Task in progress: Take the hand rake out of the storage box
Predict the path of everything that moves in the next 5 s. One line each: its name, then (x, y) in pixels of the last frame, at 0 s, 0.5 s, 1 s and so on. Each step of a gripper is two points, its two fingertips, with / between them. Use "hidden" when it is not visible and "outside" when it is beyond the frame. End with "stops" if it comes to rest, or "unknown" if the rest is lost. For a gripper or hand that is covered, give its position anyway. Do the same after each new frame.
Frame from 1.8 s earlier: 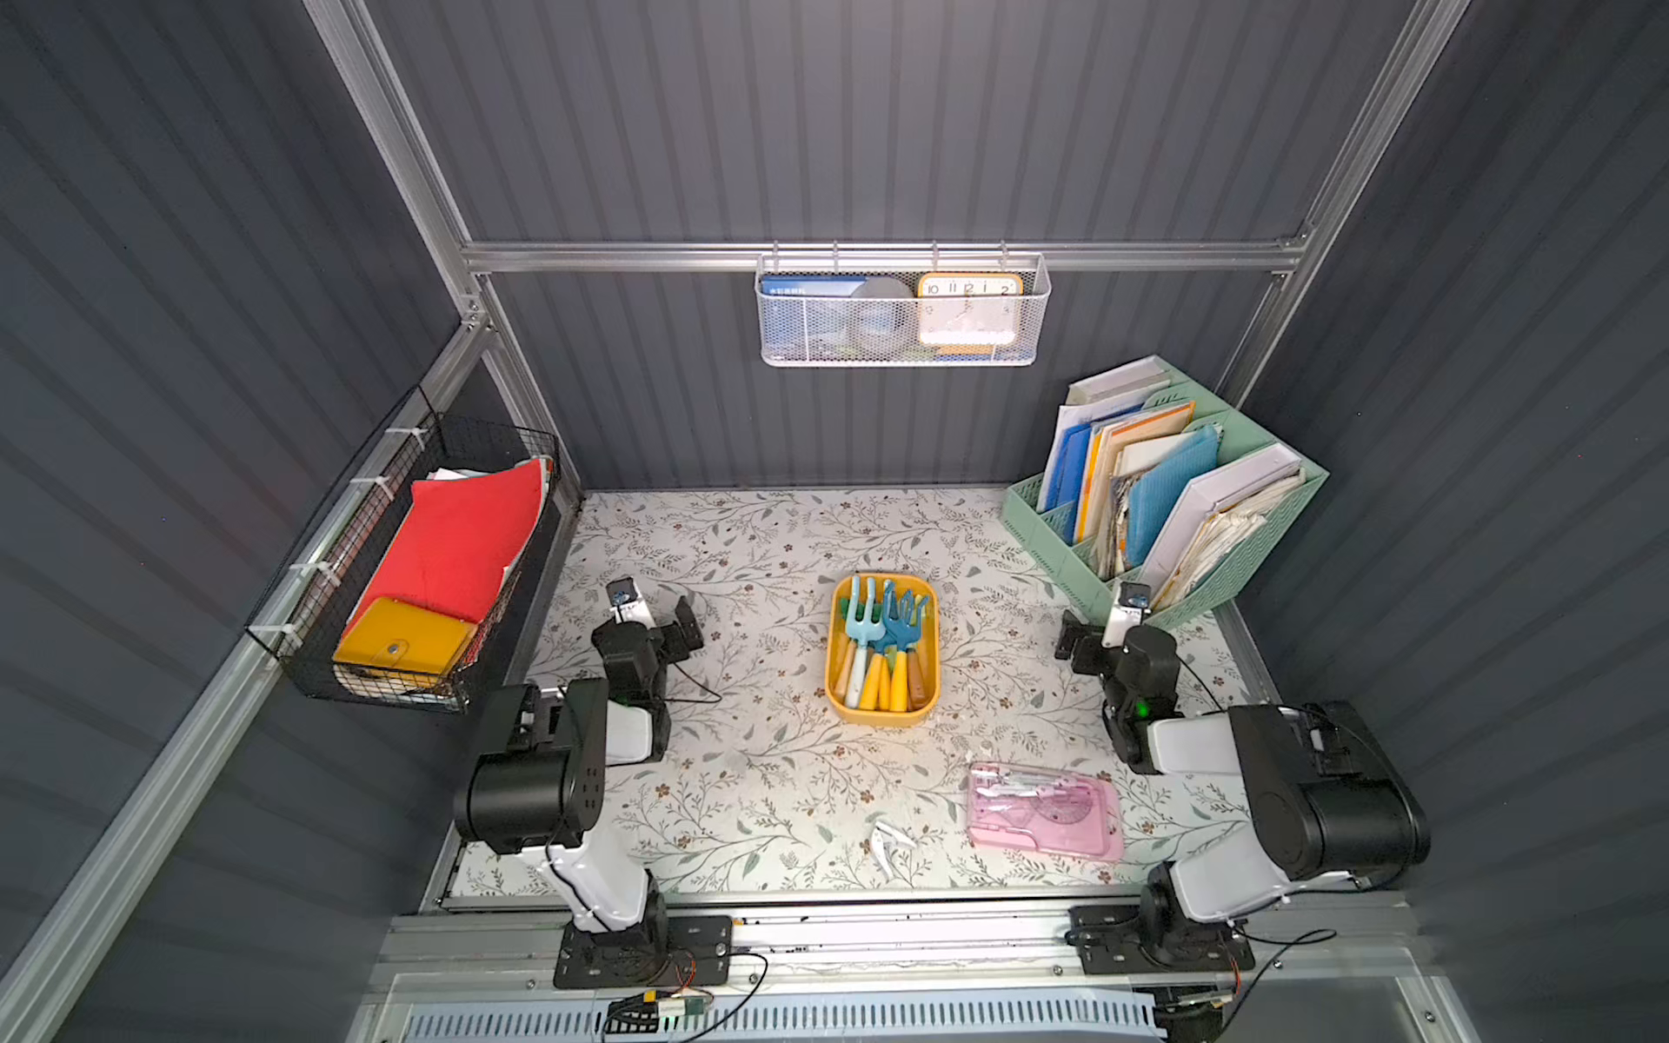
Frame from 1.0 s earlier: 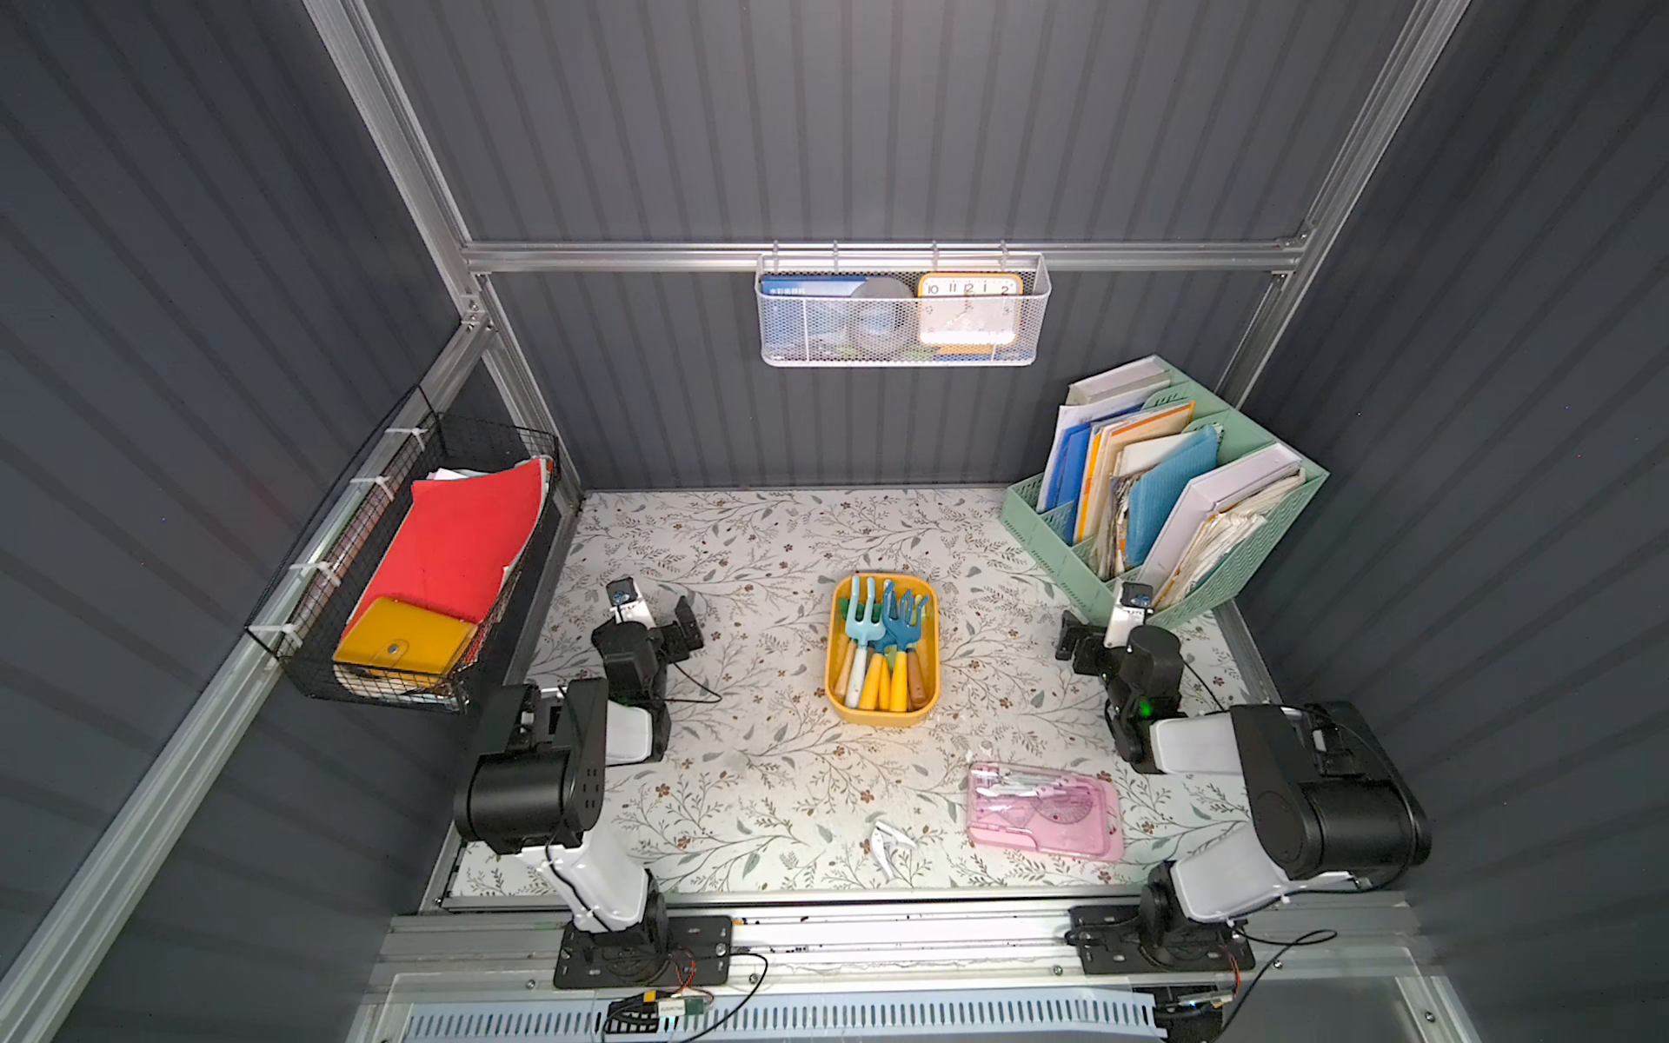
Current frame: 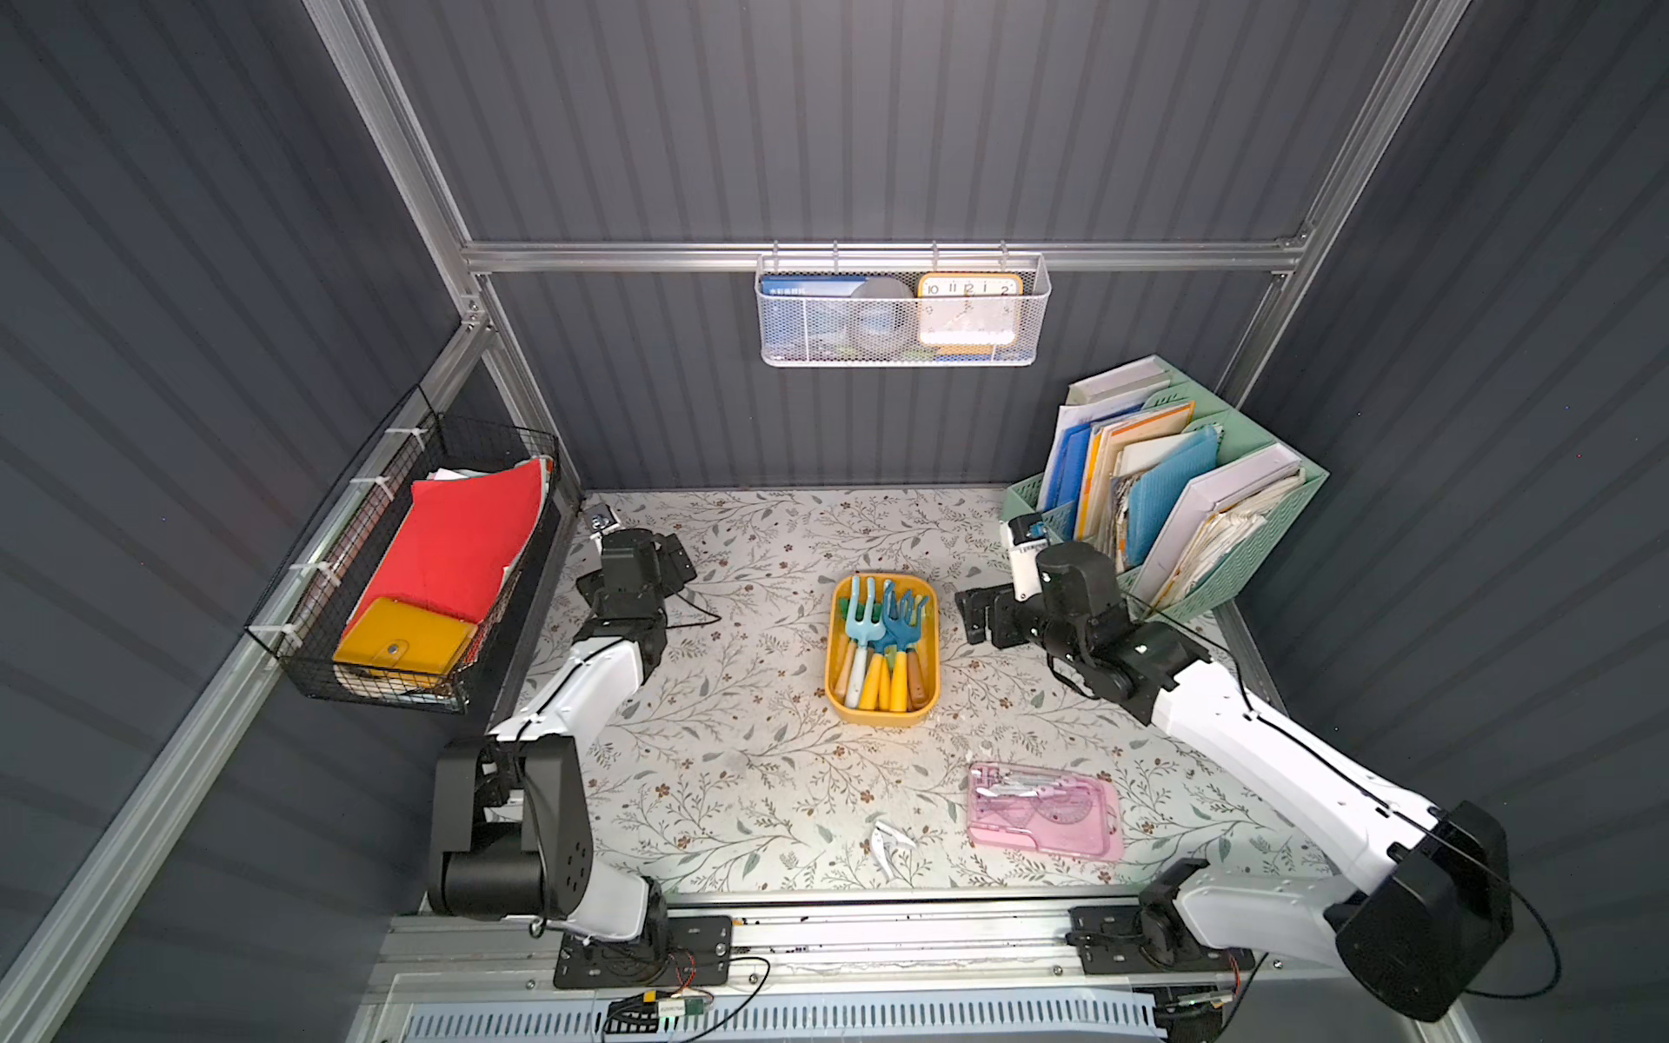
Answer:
blue hand rake with yellow handle: (902, 649) (902, 649) (902, 649) (902, 649) (902, 649) (902, 649) (904, 647) (911, 636) (974, 616) (985, 640) (980, 652)
robot's left gripper: (610, 572)/(668, 545) (670, 612)/(729, 588) (679, 635)/(739, 607) (679, 640)/(739, 612) (680, 641)/(740, 614) (682, 637)/(742, 610) (685, 638)/(745, 612) (690, 630)/(749, 605) stops
robot's right gripper: (957, 598)/(1018, 583) (893, 680)/(937, 673) (884, 672)/(915, 670) (892, 676)/(916, 674) (886, 670)/(909, 670) (890, 671)/(907, 671) (892, 669)/(906, 669) (902, 645)/(916, 645) (962, 625)/(976, 624) (982, 662)/(995, 660) (973, 671)/(986, 669)

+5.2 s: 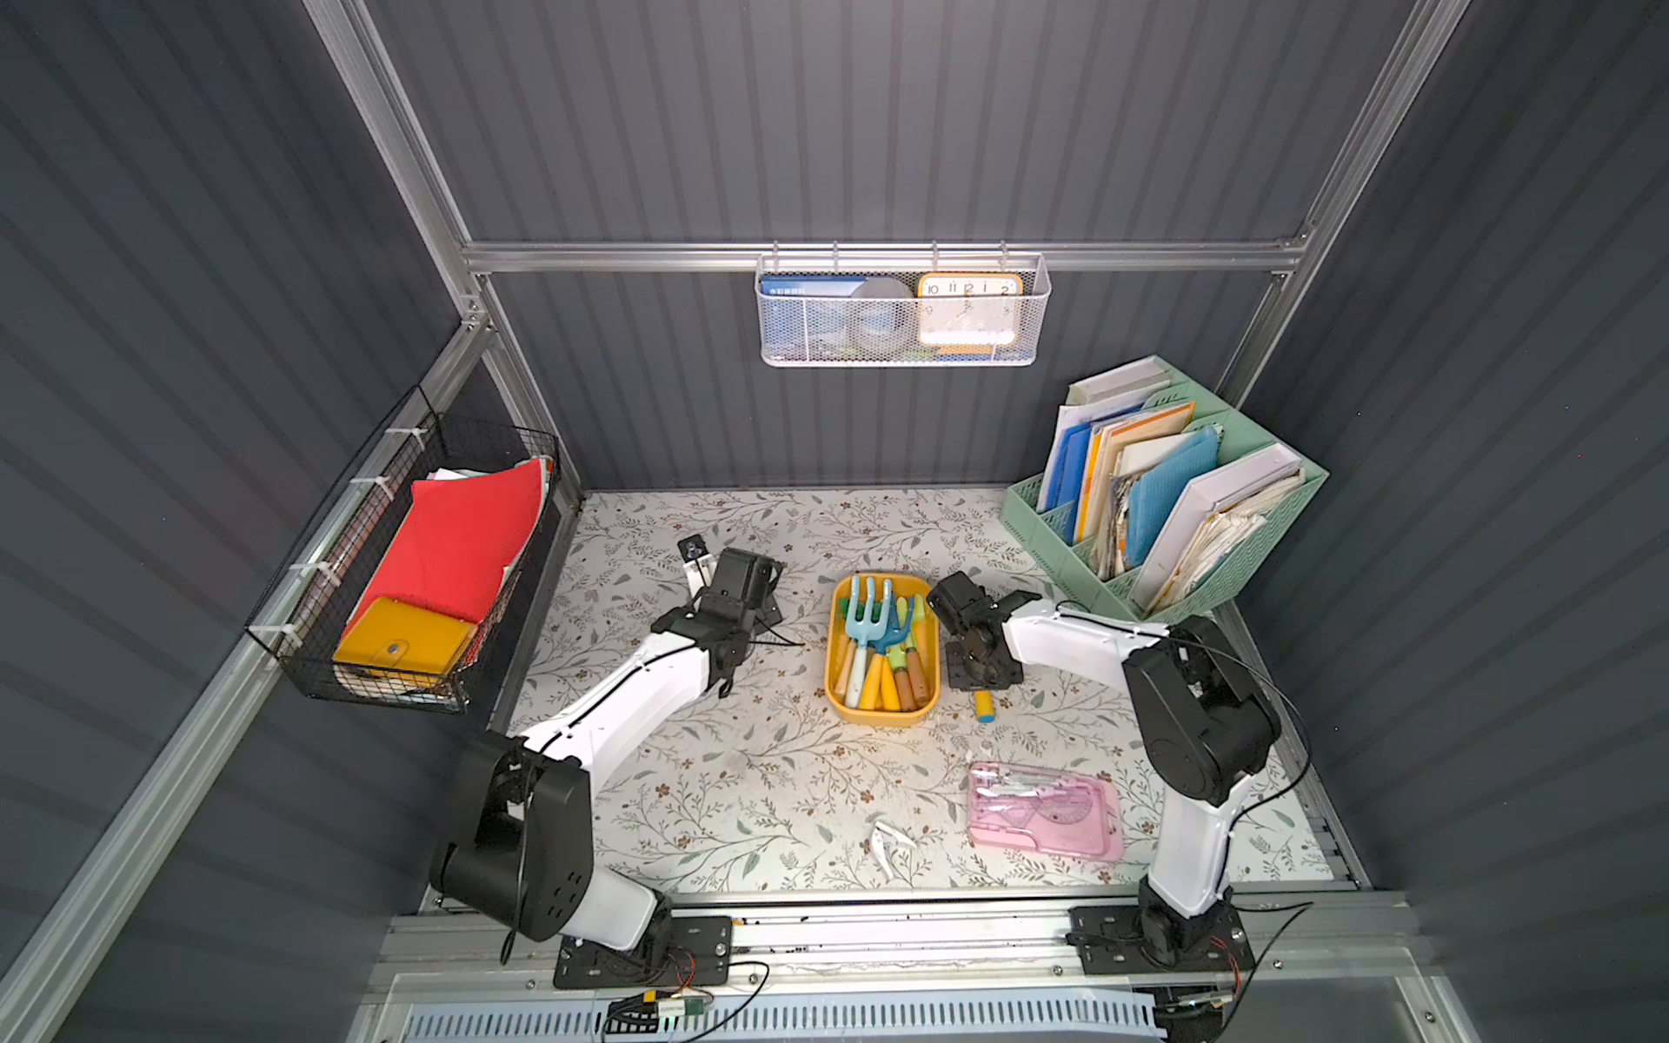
robot's left gripper: (692, 621)/(751, 595) (690, 621)/(750, 595) (688, 619)/(748, 593) (685, 615)/(746, 590) (684, 610)/(745, 586) (685, 610)/(746, 586) (685, 610)/(746, 585) (687, 609)/(748, 587) (788, 595)/(839, 588) (836, 624)/(860, 622) (852, 639)/(871, 638)
robot's right gripper: (972, 677)/(985, 676) (958, 675)/(980, 674) (950, 656)/(985, 656) (965, 668)/(1003, 671) (964, 670)/(1000, 676) (960, 676)/(981, 680) (955, 682)/(970, 683) (955, 683)/(978, 684) (967, 646)/(998, 647) (981, 656)/(1013, 657) (980, 658)/(1012, 659)

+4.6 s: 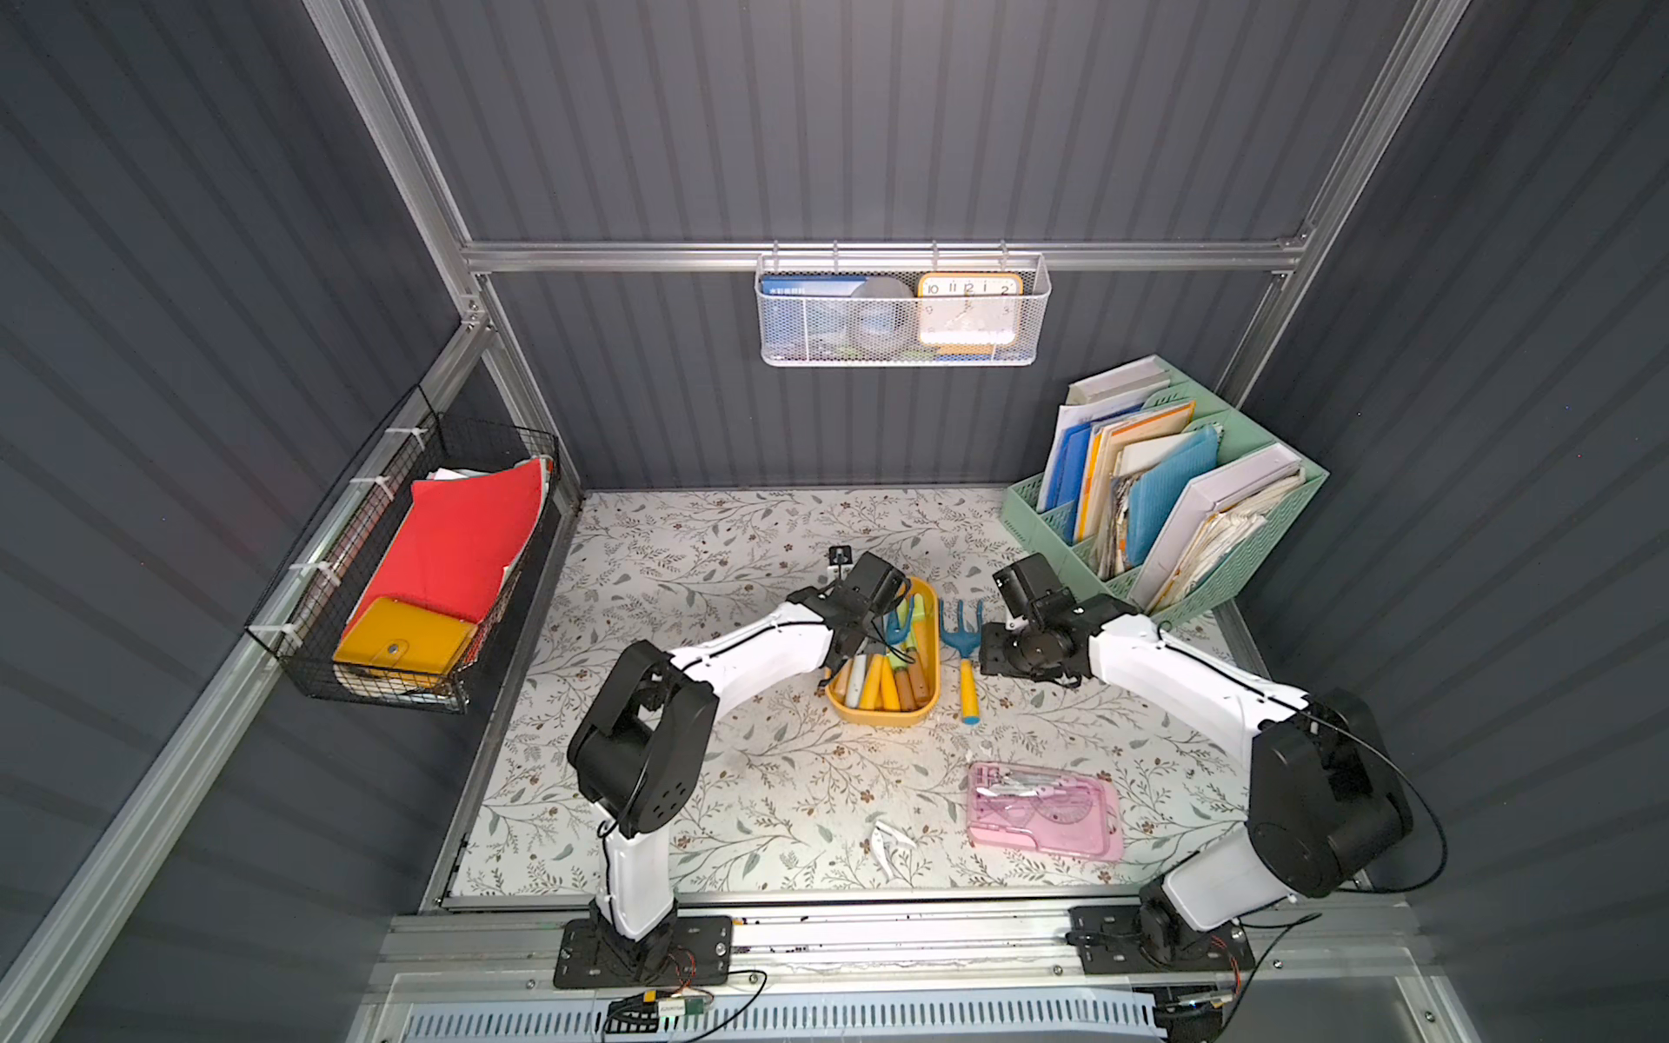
light blue hand fork: (861, 641) (861, 641) (861, 642) (866, 644) (862, 629) (828, 620) (792, 639) (790, 658) stops
robot's left gripper: (840, 629)/(861, 627) (852, 642)/(870, 641) (853, 652)/(870, 651) (861, 656)/(872, 656) (858, 641)/(869, 641) (792, 594)/(803, 593) (779, 639)/(790, 639) (784, 658)/(794, 658) (787, 662)/(798, 662) (783, 661)/(801, 661) (767, 619)/(794, 616)
robot's right gripper: (981, 657)/(1012, 659) (980, 658)/(1011, 660) (979, 661)/(1011, 663) (979, 661)/(1011, 664) (979, 661)/(1011, 664) (978, 663)/(1010, 665) (977, 661)/(1008, 663) (976, 662)/(1008, 664) (976, 662)/(1007, 664) (964, 655)/(996, 656) (908, 639)/(940, 636)

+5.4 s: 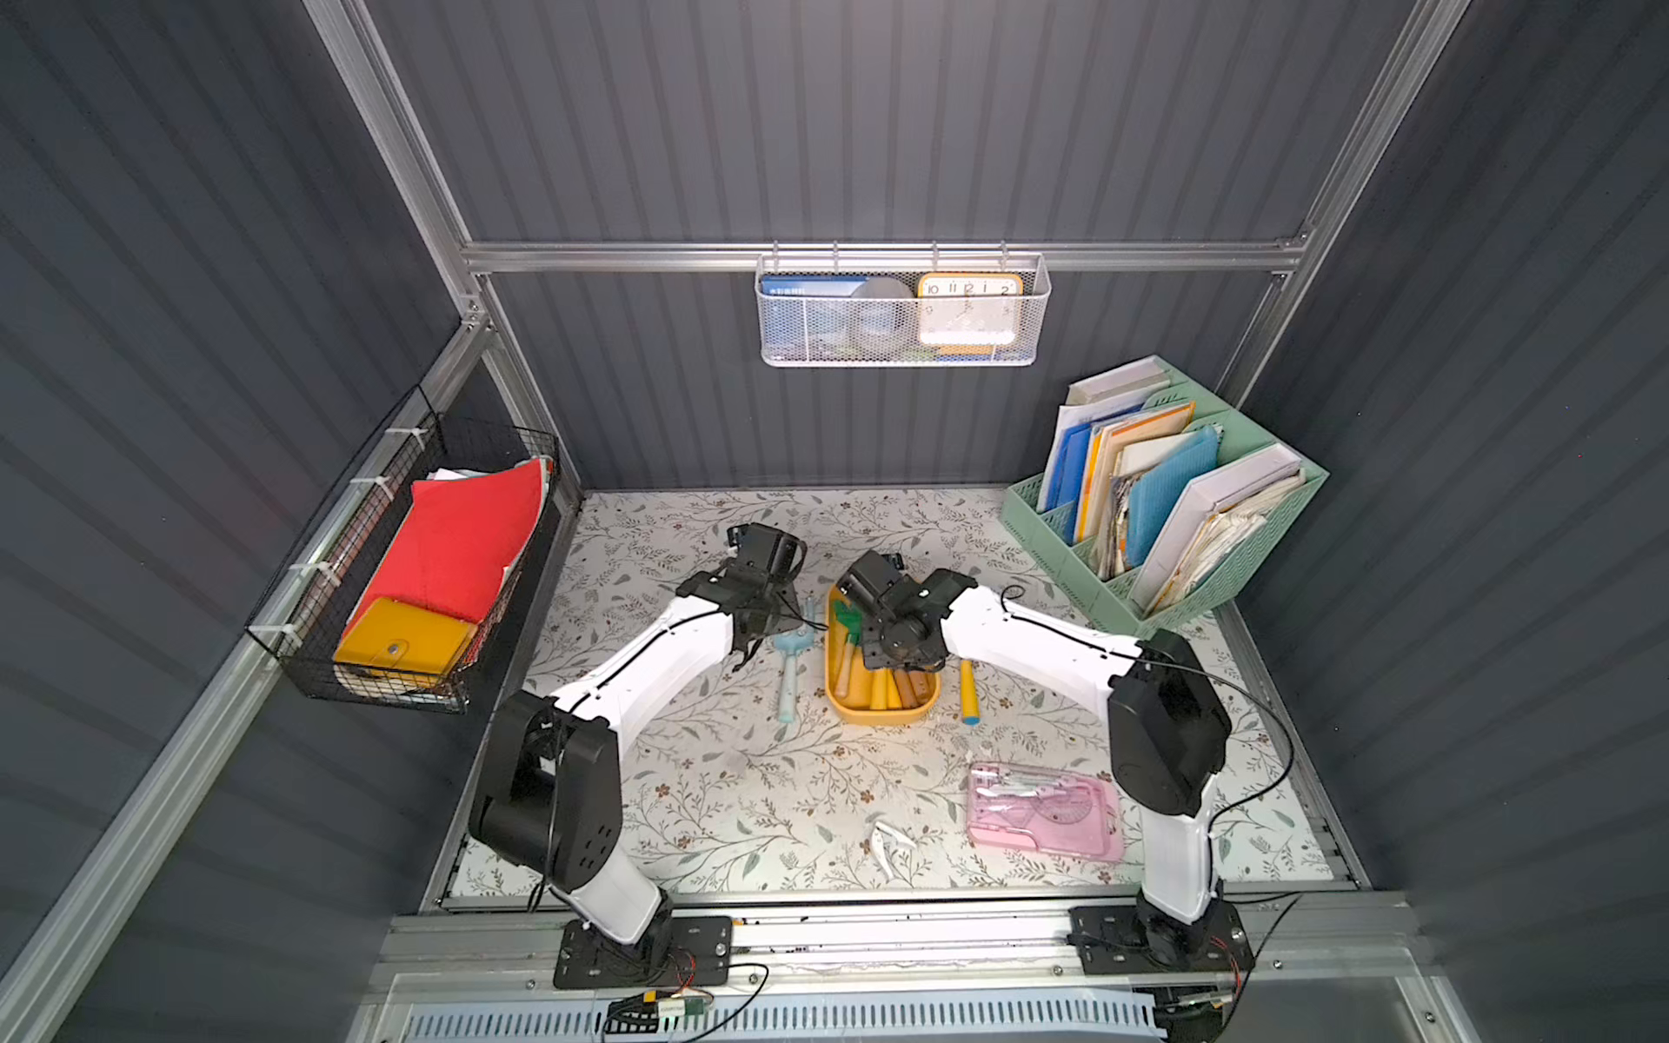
blue hand rake with yellow handle: (881, 649) (881, 649) (881, 649) (881, 646) (880, 636) (884, 626) (922, 620) (996, 634) (1016, 658) stops
robot's right gripper: (874, 650)/(905, 646) (867, 666)/(893, 663) (870, 665)/(884, 664) (872, 661)/(883, 661) (872, 637)/(883, 637) (881, 633)/(893, 634) (910, 623)/(921, 624) (994, 643)/(1006, 643) (1011, 673)/(1022, 672) stops

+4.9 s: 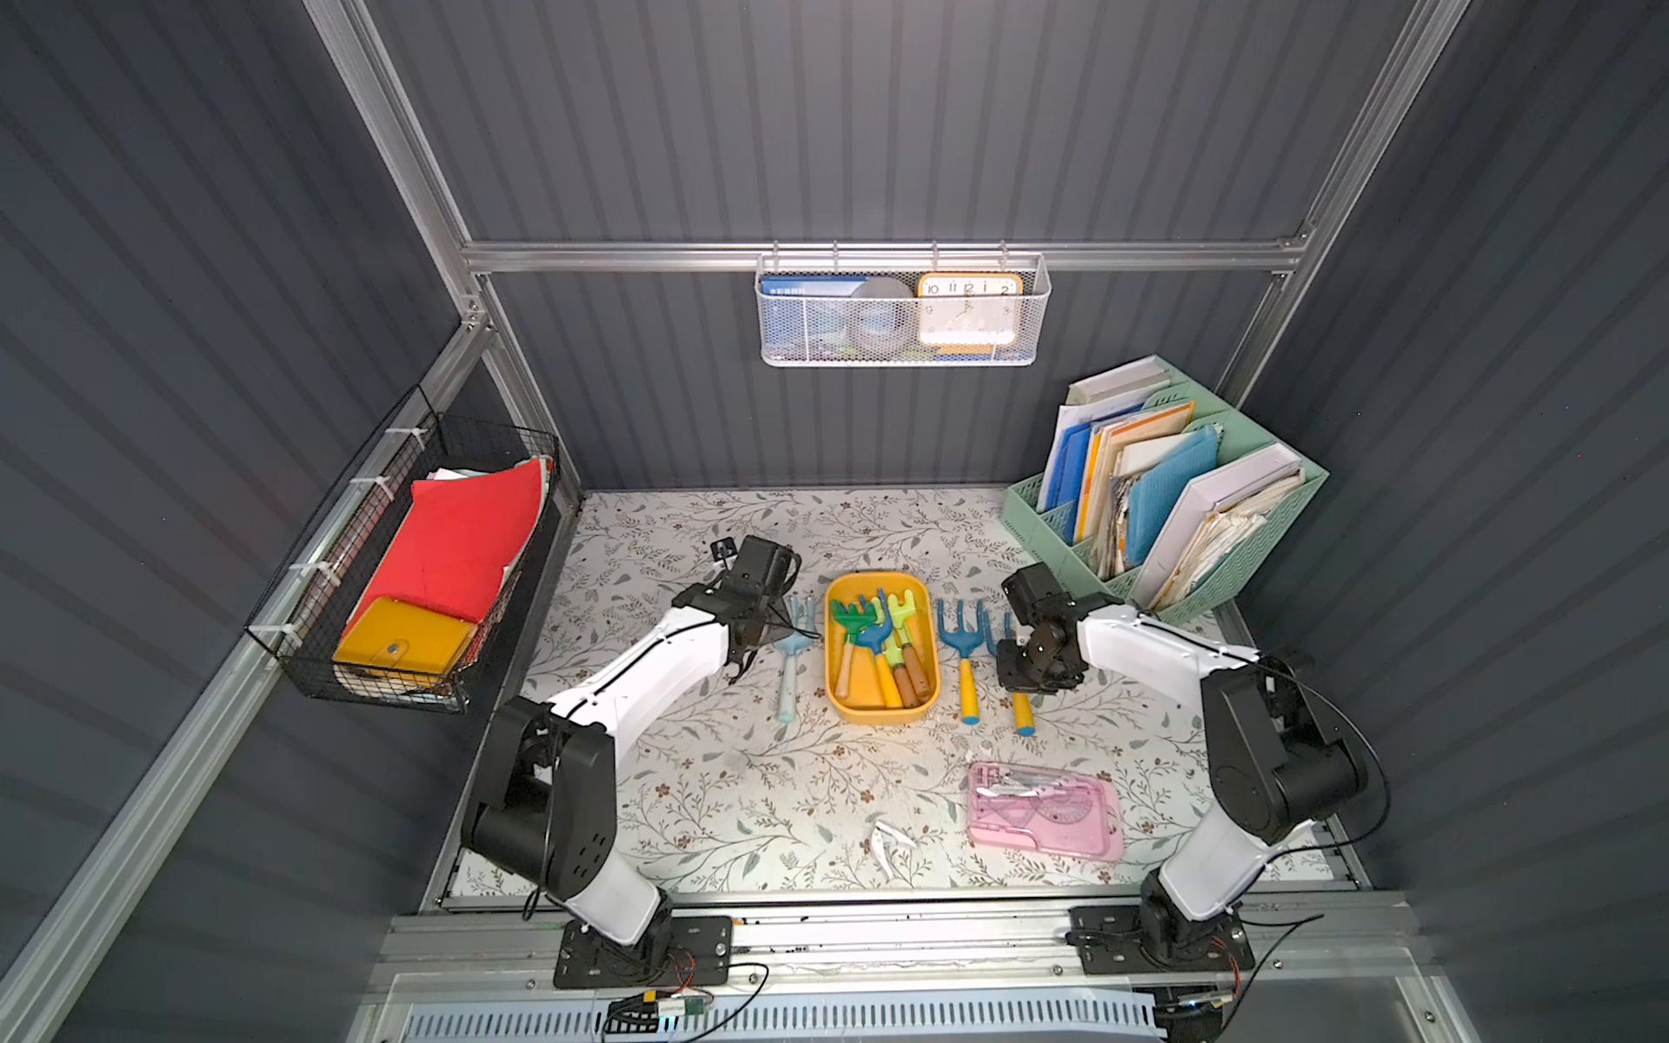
robot's left gripper: (742, 626)/(769, 616) (742, 627)/(769, 616) (742, 627)/(770, 616) (742, 627)/(770, 616) (744, 624)/(772, 614) (794, 619)/(824, 611) (843, 642)/(871, 638) stops
robot's right gripper: (1010, 682)/(1021, 682) (1009, 680)/(1019, 680) (1010, 681)/(1020, 682) (1006, 685)/(1017, 685) (1003, 686)/(1021, 687) (1002, 644)/(1025, 645) (999, 641)/(1023, 643) (998, 649)/(1021, 651) stops

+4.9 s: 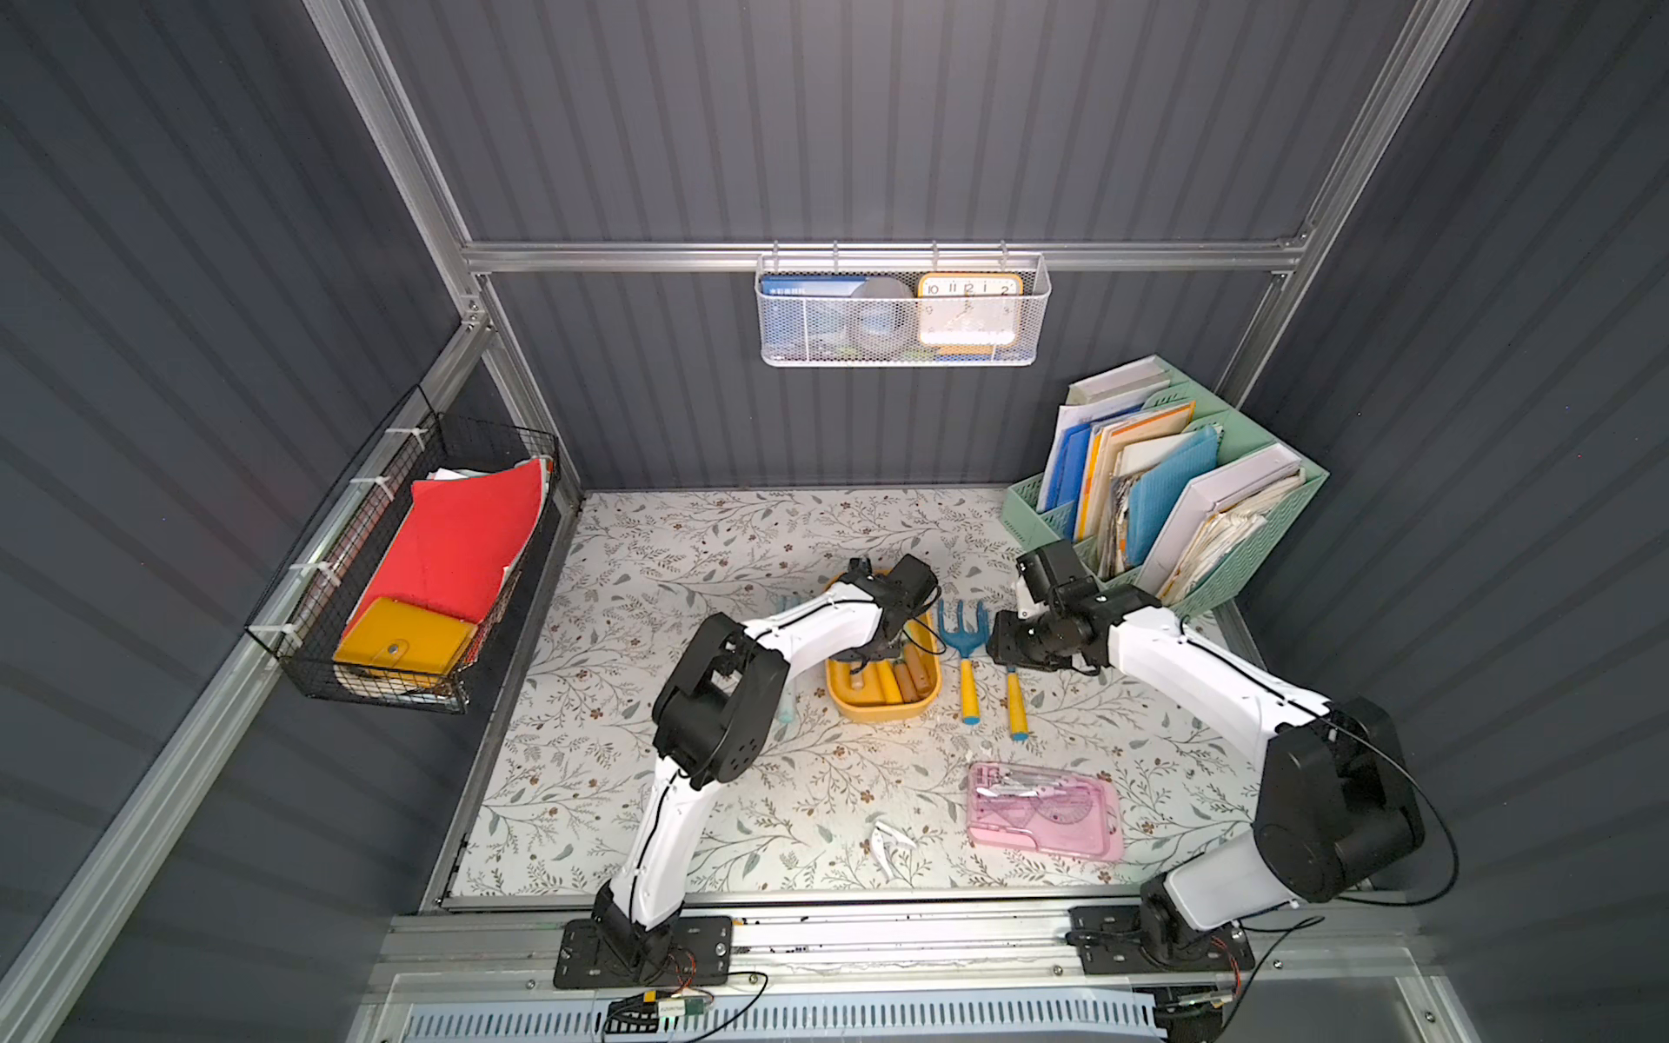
green rake with wooden handle: (866, 639) (850, 602) (780, 624) (741, 648) (746, 662) stops
robot's left gripper: (849, 643)/(859, 643) (847, 589)/(858, 589) (748, 620)/(759, 620) (736, 650)/(746, 651) (741, 661)/(751, 662) (746, 664)/(756, 665) (742, 663)/(753, 664) (735, 664)/(754, 665) (735, 658)/(762, 660) (731, 614)/(768, 609) (714, 625)/(750, 609)
robot's right gripper: (988, 648)/(1010, 650) (985, 641)/(1008, 643) (974, 632)/(998, 634) (964, 635)/(987, 636) (957, 640)/(981, 640) (959, 639)/(983, 640) (958, 639)/(982, 640) (958, 640)/(982, 640) (937, 626)/(962, 624) (868, 654)/(895, 647) (860, 653)/(885, 648)

